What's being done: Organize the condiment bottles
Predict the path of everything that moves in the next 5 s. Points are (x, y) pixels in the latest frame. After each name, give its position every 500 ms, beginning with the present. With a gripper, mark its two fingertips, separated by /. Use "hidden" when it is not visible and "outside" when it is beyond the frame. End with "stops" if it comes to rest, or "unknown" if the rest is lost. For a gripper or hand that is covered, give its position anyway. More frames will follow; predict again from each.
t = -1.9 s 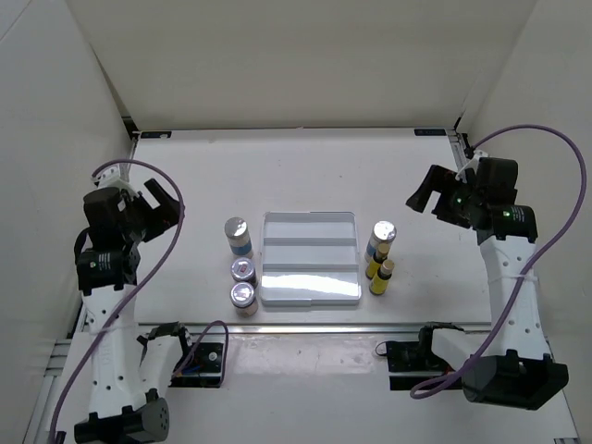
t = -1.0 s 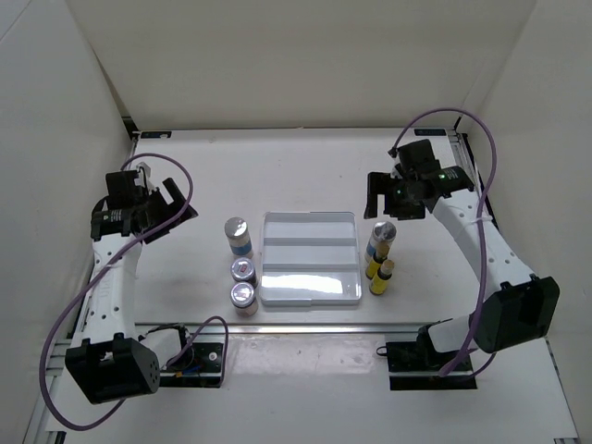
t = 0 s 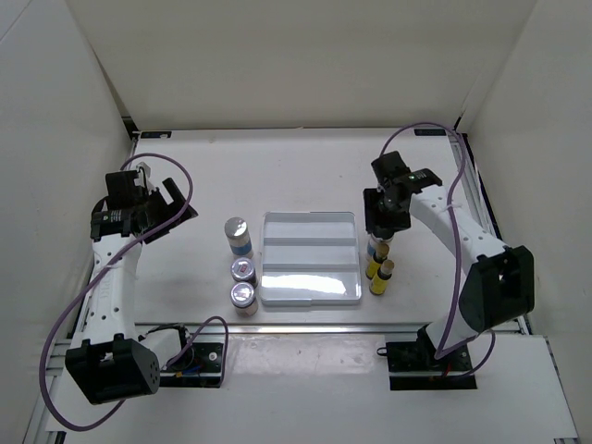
blue-label shaker with silver lid: (380, 241) (367, 215) (349, 212) (339, 217) stops
blue-label shaker with silver lid: (239, 238) (239, 238) (239, 238) (239, 238) (239, 238) (239, 238) (239, 238) (237, 227) (264, 208) (278, 213) (279, 215)
robot's left gripper: (169, 229)/(195, 213) (169, 229)/(195, 213) (169, 229)/(195, 213) (169, 229)/(196, 213) (175, 229)/(201, 215) (214, 234)/(242, 229) (221, 227)/(248, 224) (224, 223)/(247, 223) (250, 186)/(273, 187) (274, 204)/(296, 206) (270, 196)/(300, 199)
robot's right gripper: (370, 231)/(392, 230) (364, 197)/(386, 195) (334, 201)/(355, 197) (326, 204)/(346, 200) (345, 185)/(381, 180) (393, 228)/(432, 223) (407, 243)/(447, 239) (405, 246)/(444, 243) (402, 245)/(442, 242) (401, 245)/(440, 241) (397, 246)/(435, 241)

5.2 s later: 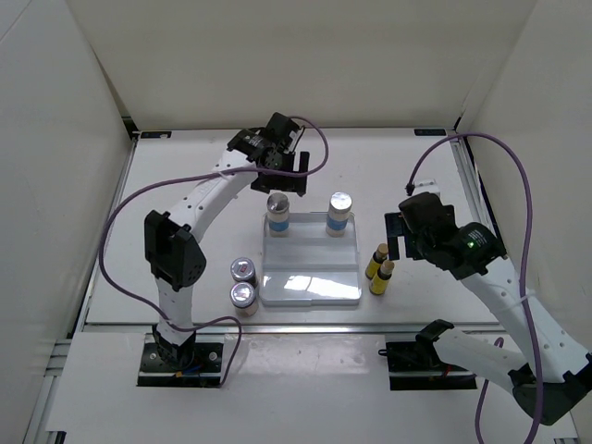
small yellow-label bottle: (376, 261) (376, 261) (376, 261) (377, 257) (375, 236) (354, 234) (345, 241) stops
robot's left gripper: (270, 191)/(301, 194) (204, 214)/(238, 214) (197, 228)/(230, 228) (197, 227)/(231, 227) (196, 227)/(229, 227) (194, 226)/(228, 226) (197, 227)/(230, 228) (199, 228)/(232, 229) stops
robot's right gripper: (397, 246)/(435, 241) (384, 252)/(413, 246) (375, 252)/(399, 248) (376, 249)/(386, 248) (377, 226)/(388, 225) (355, 223)/(365, 221) (344, 231)/(354, 229) (342, 209)/(377, 201) (375, 250)/(408, 250) (382, 268)/(397, 270) (387, 260)/(397, 261)

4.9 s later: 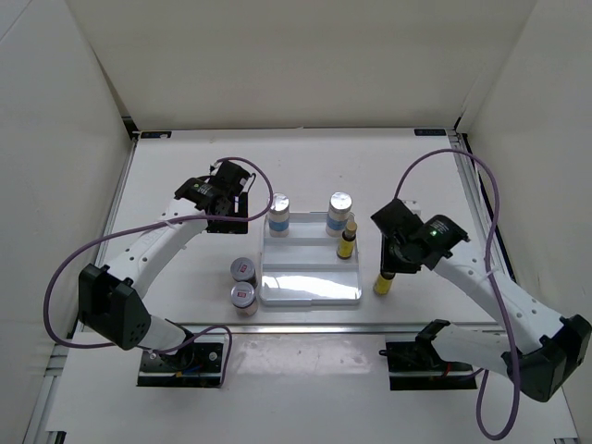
small yellow-label bottle: (385, 277) (344, 249) (292, 239) (287, 243) stops
short silver-lid spice jar: (244, 272) (244, 272) (244, 272) (244, 272) (244, 272) (244, 272) (244, 272) (242, 267) (245, 230) (278, 201) (327, 240)
robot's left gripper: (202, 230)/(235, 231) (199, 229)/(233, 229) (199, 227)/(232, 226) (207, 225)/(239, 224) (213, 242)/(244, 242) (226, 265)/(258, 264) (230, 273)/(256, 271) (230, 272)/(254, 270) (226, 221)/(251, 220) (256, 188)/(283, 189) (318, 227)/(344, 235)
robot's right gripper: (386, 267)/(396, 268) (344, 240)/(354, 237) (290, 232)/(299, 228) (278, 240)/(300, 230) (324, 217)/(362, 206) (401, 256)/(440, 255) (406, 262)/(445, 262) stops

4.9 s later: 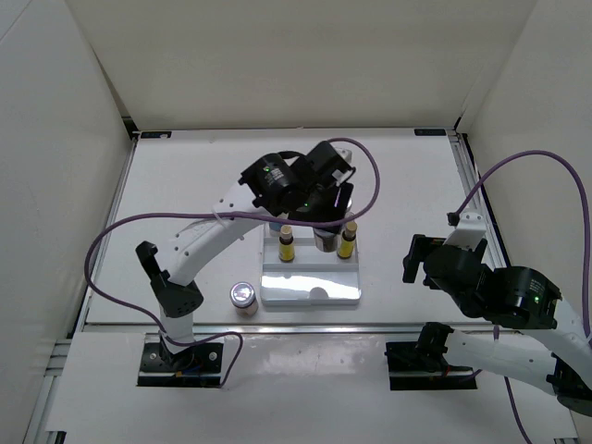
short silver-lid spice jar: (326, 236) (336, 267) (333, 276) (343, 279) stops
short silver-lid spice jar: (244, 299) (244, 299) (244, 299) (244, 299) (244, 299) (244, 299) (244, 299) (244, 299) (258, 279) (275, 278) (283, 283)
robot's left gripper: (313, 222)/(339, 230) (326, 254)/(351, 264) (323, 268)/(346, 277) (341, 271)/(363, 281) (334, 270)/(365, 283) (252, 237)/(287, 241) (224, 289)/(257, 285) (227, 298)/(256, 292) (236, 277)/(260, 271) (266, 280)/(292, 281) (272, 276)/(297, 278)

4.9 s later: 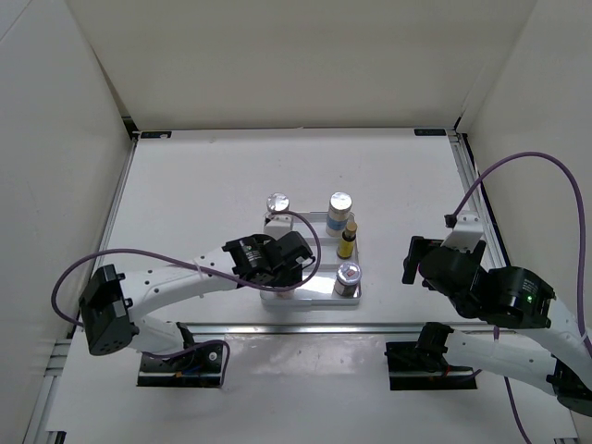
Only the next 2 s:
robot's left gripper: (271, 276)/(296, 277) (272, 279)/(296, 281) (260, 243)/(294, 247) (172, 226)/(209, 220) (163, 229)/(199, 220)
robot's right gripper: (406, 260)/(445, 263) (405, 260)/(445, 263) (387, 268)/(425, 262) (405, 254)/(445, 254) (410, 254)/(450, 256)

